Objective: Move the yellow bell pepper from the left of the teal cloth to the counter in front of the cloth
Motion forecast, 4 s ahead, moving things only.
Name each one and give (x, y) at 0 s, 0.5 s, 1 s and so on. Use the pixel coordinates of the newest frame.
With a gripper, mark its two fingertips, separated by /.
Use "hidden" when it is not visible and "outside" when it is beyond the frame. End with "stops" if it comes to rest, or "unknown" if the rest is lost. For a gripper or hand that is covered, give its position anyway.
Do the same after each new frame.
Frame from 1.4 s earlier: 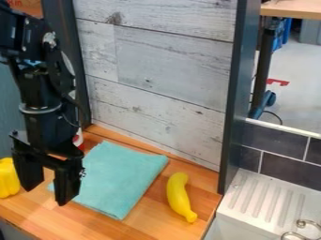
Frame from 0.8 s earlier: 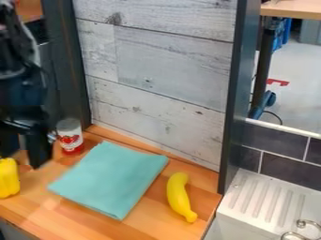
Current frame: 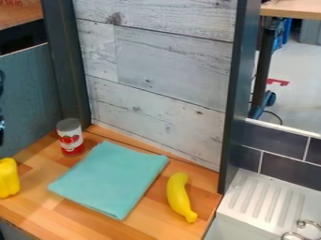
yellow bell pepper: (4, 178) (4, 178) (4, 178) (3, 178) (21, 156) (65, 153) (93, 180) (113, 210) (126, 228)
black robot gripper: outside outside outside (0, 165)/(3, 159) (16, 144)/(21, 138) (56, 141)/(65, 134) (86, 170)/(95, 162) (109, 203)/(118, 195) (122, 222)/(131, 214)

